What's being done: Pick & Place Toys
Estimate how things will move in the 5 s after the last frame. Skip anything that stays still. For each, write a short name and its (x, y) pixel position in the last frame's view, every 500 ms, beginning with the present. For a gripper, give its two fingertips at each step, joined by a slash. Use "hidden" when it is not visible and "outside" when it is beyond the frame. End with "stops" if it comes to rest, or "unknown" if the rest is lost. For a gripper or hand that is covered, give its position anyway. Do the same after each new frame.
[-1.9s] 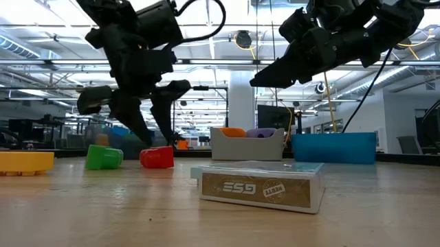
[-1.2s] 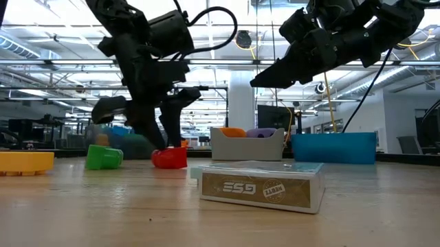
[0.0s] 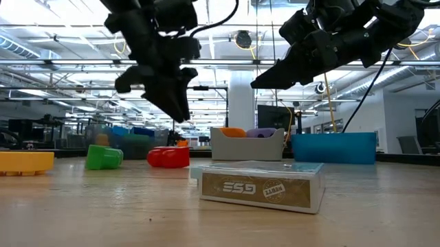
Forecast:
red toy block: (168, 157) (168, 157) (168, 157) (168, 157) (154, 141) (140, 124) (129, 115) (123, 116) (119, 117) (120, 121) (120, 124)
robot's left gripper: (188, 120)/(182, 122) (194, 119)/(178, 124) (184, 151)/(164, 156) (177, 161)/(160, 166) (171, 142)/(162, 143) (139, 116)/(137, 118) (127, 119)/(128, 120) (117, 120)/(121, 122) (117, 120)/(122, 122) (130, 120)/(135, 119) (205, 86)/(203, 76)

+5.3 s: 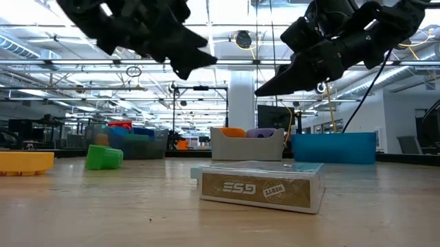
robot's left gripper: (216, 60)/(206, 44) (208, 39)/(190, 16) (210, 39)/(197, 9) (218, 13)/outside (219, 11)/outside (221, 24)/outside (217, 44)/(201, 44) (212, 73)/(207, 65) (219, 65)/(225, 40) (208, 88)/(217, 70) (162, 125)/(159, 106)
robot's right gripper: (261, 92)/(256, 94) (260, 88)/(255, 91) (260, 87)/(255, 91) (260, 87)/(255, 91) (260, 87)/(255, 91) (260, 87)/(255, 91) (260, 88)/(256, 92) (260, 88)/(256, 92) (260, 86)/(255, 91) (260, 82)/(255, 88) (258, 77)/(253, 83)

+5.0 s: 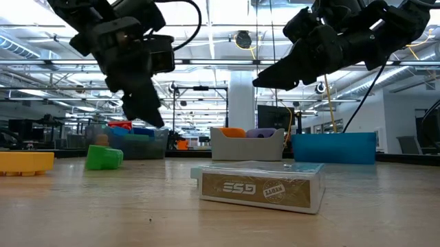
green toy block: (104, 158) (104, 158) (113, 153) (122, 149) (132, 135) (139, 107) (134, 117) (133, 123) (133, 127) (137, 141) (158, 152)
robot's left gripper: (162, 125)/(159, 106) (130, 135)/(100, 139) (122, 159)/(88, 164) (125, 163)/(94, 169) (147, 137)/(129, 141) (144, 107)/(139, 109) (134, 123)/(133, 125) (132, 124)/(132, 127) (127, 124)/(129, 128) (135, 124)/(142, 125) (139, 125)/(145, 126)

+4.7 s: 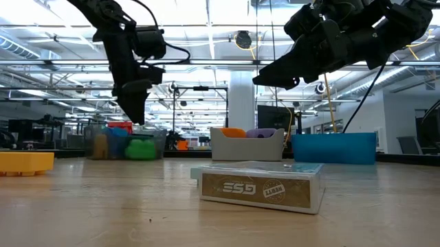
green toy block: (140, 150) (170, 154) (173, 154) (177, 154) (181, 154) (180, 153) (177, 145) (156, 109) (135, 113) (114, 118) (98, 123)
robot's left gripper: (136, 123)/(142, 125) (151, 135)/(155, 136) (163, 154)/(164, 159) (175, 135)/(169, 144) (191, 138)/(181, 147) (193, 153)/(184, 161) (187, 154)/(183, 156) (163, 105)/(162, 106) (120, 113)/(121, 114) (104, 127)/(100, 128) (107, 128)/(100, 129)

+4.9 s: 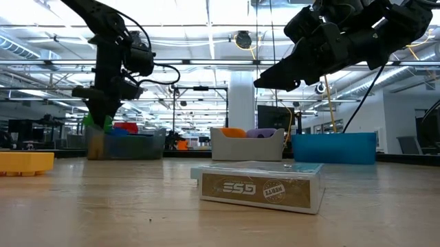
green toy block: (98, 122) (102, 124) (105, 127) (109, 129) stops
long yellow toy block: (25, 163) (25, 163) (25, 163) (25, 163) (25, 163) (25, 163) (25, 163) (25, 163) (25, 163) (52, 146) (98, 117)
robot's left gripper: (104, 128)/(97, 129) (109, 127)/(102, 129) (114, 109)/(108, 113) (140, 104)/(138, 92) (156, 80)/(152, 63) (74, 97)/(57, 85) (43, 128)/(11, 127) (48, 147)/(16, 155) (39, 161)/(6, 169) (44, 168)/(25, 175) (118, 110)/(117, 112)
robot's right gripper: (260, 77)/(254, 84) (259, 76)/(254, 83) (258, 73)/(253, 80) (256, 67)/(251, 75) (258, 52)/(251, 62) (261, 53)/(254, 66) (272, 82)/(263, 96) (278, 83)/(267, 99) (282, 80)/(269, 97) (264, 56)/(253, 72) (248, 52)/(243, 66)

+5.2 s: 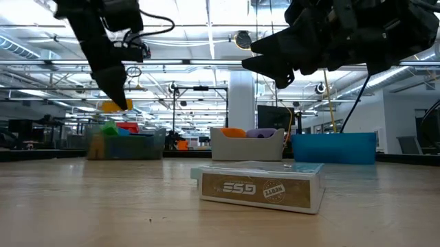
yellow toy block: hidden hidden hidden hidden hidden hidden hidden (422, 169) (359, 163) stops
robot's left gripper: (125, 106)/(126, 109) (109, 109)/(113, 112) (105, 119)/(110, 123) (145, 90)/(151, 86) (194, 33)/(192, 21) (209, 44)/(207, 33) (213, 43)/(211, 30) (212, 44)/(211, 31) (212, 47)/(211, 34) (212, 47)/(211, 35) (212, 50)/(210, 38)
robot's right gripper: (249, 49)/(242, 64) (250, 53)/(243, 68) (251, 53)/(243, 68) (251, 56)/(243, 68) (265, 73)/(253, 86) (395, 16)/(350, 51) outside outside (359, 151)/(341, 146) (366, 152)/(345, 146) (363, 168)/(344, 160)

